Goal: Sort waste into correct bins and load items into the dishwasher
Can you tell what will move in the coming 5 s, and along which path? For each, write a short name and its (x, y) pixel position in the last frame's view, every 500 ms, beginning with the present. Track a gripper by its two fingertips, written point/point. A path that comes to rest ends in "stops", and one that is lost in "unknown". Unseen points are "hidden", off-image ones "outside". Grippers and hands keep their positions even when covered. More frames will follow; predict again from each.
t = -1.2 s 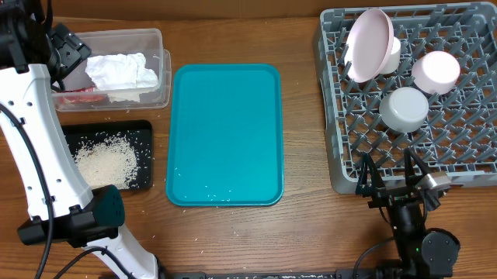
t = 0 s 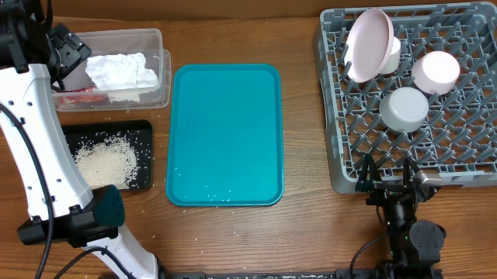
robot's left gripper: (34, 93)/(72, 57) (34, 93)/(72, 57) (35, 93)/(72, 57) (76, 87)/(118, 61) (106, 159)/(146, 136) (113, 187)/(151, 166) (139, 173)/(177, 167) (136, 163)/(176, 161) stops

